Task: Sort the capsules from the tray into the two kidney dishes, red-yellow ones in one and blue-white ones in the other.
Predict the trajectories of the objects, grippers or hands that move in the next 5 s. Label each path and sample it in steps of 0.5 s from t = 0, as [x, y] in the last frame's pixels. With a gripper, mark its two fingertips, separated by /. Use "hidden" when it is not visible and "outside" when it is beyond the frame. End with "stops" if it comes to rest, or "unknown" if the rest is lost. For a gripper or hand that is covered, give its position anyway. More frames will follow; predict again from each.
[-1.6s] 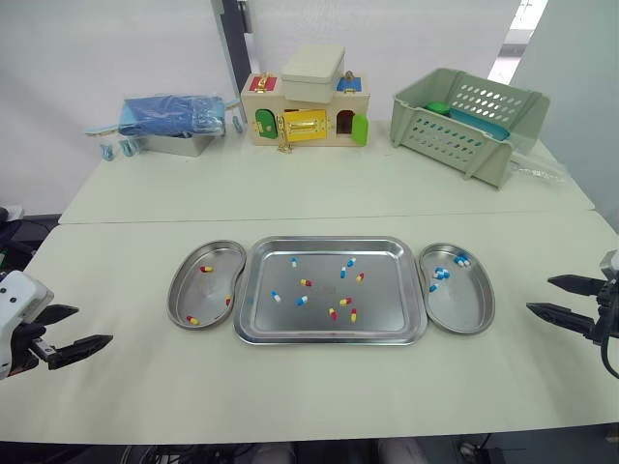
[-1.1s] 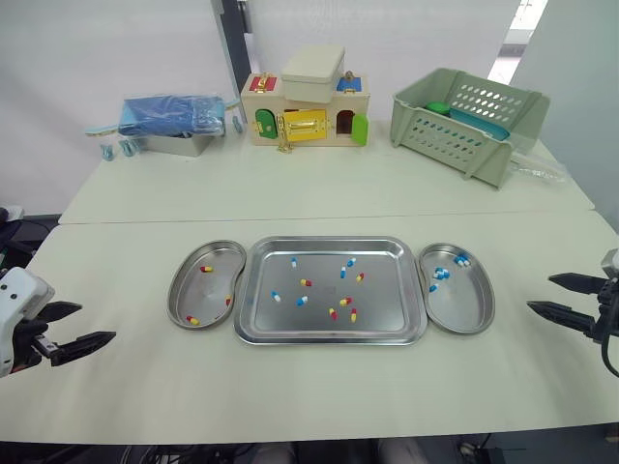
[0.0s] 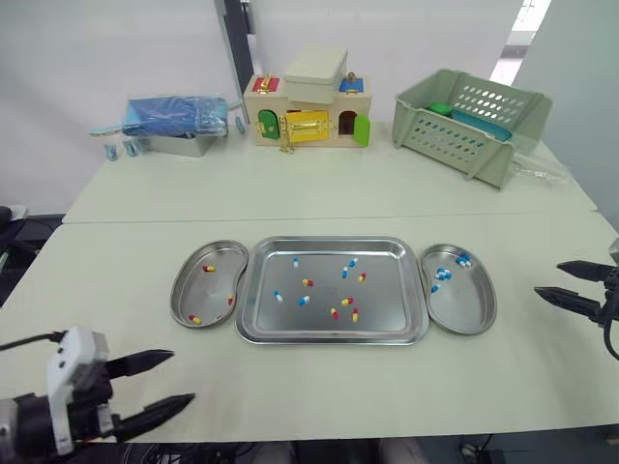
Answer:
left gripper: [175, 354]/[195, 394] [201, 348]/[226, 395] [226, 343]/[256, 396] [228, 341]/[262, 393] [214, 339]/[256, 381] [197, 342]/[247, 373] [194, 351]/[246, 378] [194, 350]/[246, 377] [193, 351]/[245, 377] [193, 350]/[244, 377] [213, 351]/[256, 395]
right gripper: [556, 266]/[534, 289] [557, 269]/[534, 293] [558, 273]/[535, 297] [468, 246]/[459, 283] [353, 241]/[346, 285] [288, 263]/[277, 299] [277, 281]/[267, 307] [279, 289]/[271, 310] [281, 293]/[276, 305] [282, 293]/[278, 300] [330, 277]/[329, 282]

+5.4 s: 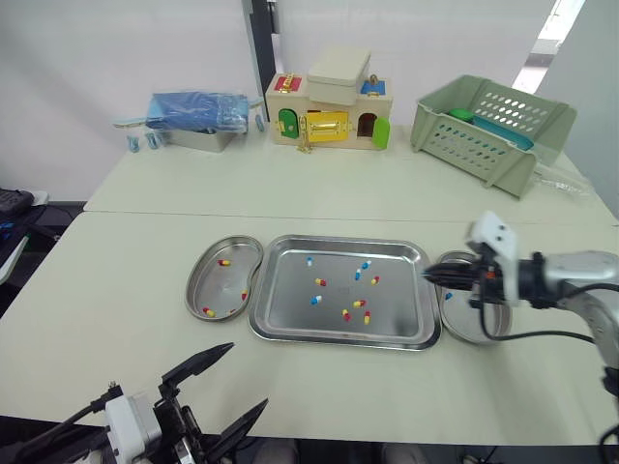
blue-white capsule: hidden [482, 285] [478, 287] [478, 289] [479, 289] [472, 286] [478, 288] hidden hidden [471, 285] [468, 284]
blue-white capsule: [316, 300] [311, 300] [312, 301] [312, 301] [313, 301] [308, 302] [311, 301] [309, 301] [307, 301] stops
left gripper: [234, 343]/[268, 398] [240, 344]/[267, 404] [236, 347]/[264, 405] [187, 331]/[227, 369] [133, 334]/[184, 358] [192, 339]/[233, 379] [208, 343]/[246, 388] [210, 353]/[249, 396] [210, 356]/[250, 399] stops
right gripper: [424, 272]/[423, 276] [482, 282]/[481, 286] [486, 273]/[469, 291] [551, 276]/[524, 295] [574, 288]/[541, 302] [530, 231]/[509, 259] [376, 230]/[372, 270] [310, 247]/[305, 287] [300, 249]/[293, 278] [298, 250]/[291, 269] [296, 253]/[291, 268]

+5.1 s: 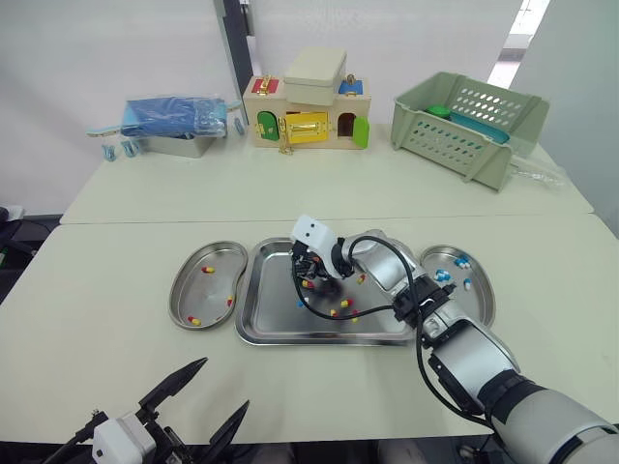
blue-white capsule: [467, 283] [467, 283] [469, 284] [474, 287] [474, 287] [478, 289] [480, 290] [478, 289] hidden hidden hidden
blue-white capsule: hidden hidden hidden [381, 259] [472, 284] [468, 316] [468, 331] [466, 330] [465, 330] stops
left gripper: [208, 358]/[250, 400] [208, 357]/[251, 399] [209, 355]/[251, 398] [218, 355]/[257, 402] [230, 346]/[264, 398] [211, 340]/[249, 385] [174, 340]/[218, 375] [148, 349]/[195, 377] [175, 347]/[217, 383] [203, 346]/[241, 388] [220, 350]/[258, 392]
right gripper: [295, 253]/[291, 268] [293, 260]/[291, 266] [307, 259]/[305, 264] [381, 257]/[380, 262] [476, 276]/[471, 284] [507, 275]/[492, 293] [557, 276]/[529, 293] [580, 275]/[546, 286] [493, 250]/[475, 280] [396, 250]/[393, 288] [327, 270]/[332, 303]

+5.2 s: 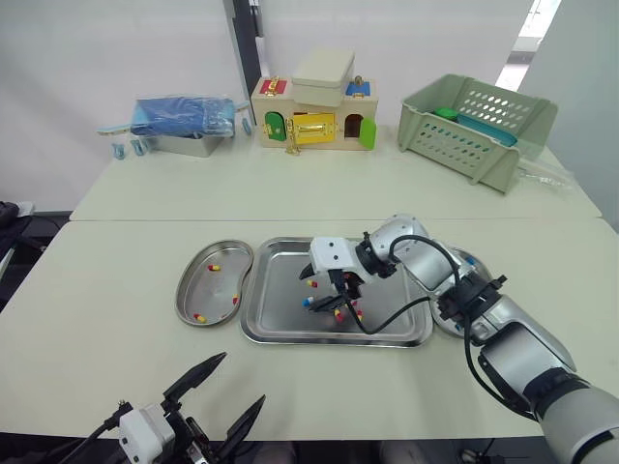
blue-white capsule: [308, 302] [308, 302] [309, 303] [330, 300] [431, 283] [465, 291] [474, 288] [473, 284] [473, 283] [478, 287] [471, 284]
left gripper: [226, 352]/[265, 394] [221, 361]/[260, 402] [224, 359]/[263, 401] [228, 356]/[267, 399] [238, 349]/[274, 394] [241, 343]/[276, 389] [242, 340]/[276, 387] [239, 338]/[275, 382] [237, 340]/[272, 383] [241, 308]/[272, 355] [259, 261]/[272, 309]
right gripper: [299, 278]/[308, 309] [307, 292]/[311, 311] [307, 296]/[311, 309] [328, 296]/[330, 304] [429, 280]/[427, 286] [469, 283]/[465, 291] [498, 269]/[482, 291] [574, 267]/[543, 276] [595, 265]/[559, 269] [508, 287]/[484, 319] [458, 337]/[433, 383]

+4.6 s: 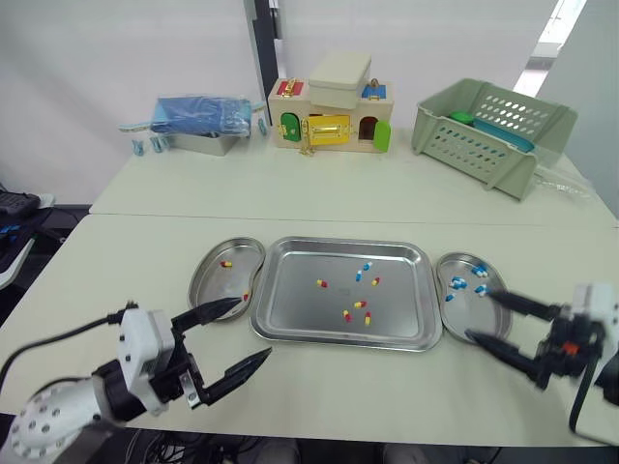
blue-white capsule: [483, 291] [472, 286] stops
blue-white capsule: [471, 334] [460, 329] [460, 328] [459, 328] [459, 328] [459, 328] [459, 328] hidden hidden hidden [461, 329]
blue-white capsule: [480, 288] [469, 283] stops
red-yellow capsule: [322, 283] [313, 283] [312, 283] [311, 283] [311, 283] [312, 283] [312, 284] [283, 276] [247, 265] [221, 257] [219, 258]
left gripper: [242, 300]/[272, 348] [263, 251]/[272, 300] [293, 254]/[290, 295] [314, 266]/[304, 301] [318, 276]/[313, 298] [317, 281]/[314, 293] [316, 283]/[313, 289] [286, 275]/[285, 279] [249, 264]/[250, 268] [221, 255]/[234, 266] [212, 249]/[242, 270]
right gripper: [486, 293]/[465, 332] [452, 348]/[426, 395] [450, 342]/[424, 390] [445, 334]/[418, 380] [443, 330]/[416, 373] [445, 333]/[418, 376] [441, 330]/[414, 374] [437, 328]/[414, 374] [434, 327]/[416, 375] [433, 328]/[418, 379] [434, 334]/[420, 384]

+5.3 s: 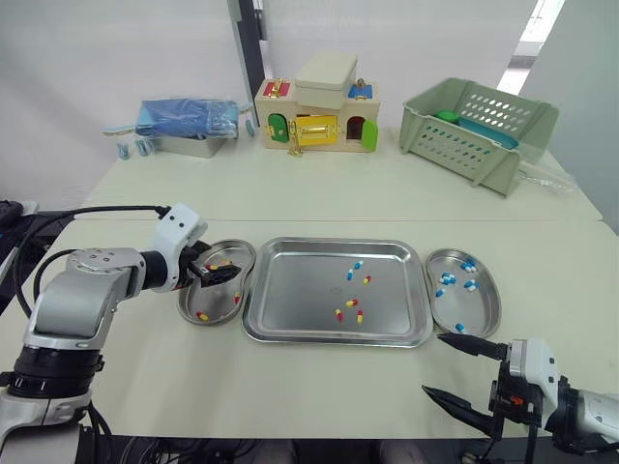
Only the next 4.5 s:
red-yellow capsule: [227, 264] [246, 264] [248, 263] hidden hidden hidden hidden hidden hidden [247, 263]
red-yellow capsule: [339, 315] [339, 315] [339, 315] [338, 315] [338, 315] [338, 315] [339, 315] [339, 311] [321, 294] [251, 275]
left gripper: [211, 246]/[242, 269] [232, 238]/[245, 273] [286, 258]/[279, 303] [333, 283]/[317, 325] [339, 295]/[327, 325] [345, 306]/[337, 325] [344, 309]/[337, 323] [341, 309]/[337, 315] [324, 292]/[321, 298] [252, 273]/[252, 278]

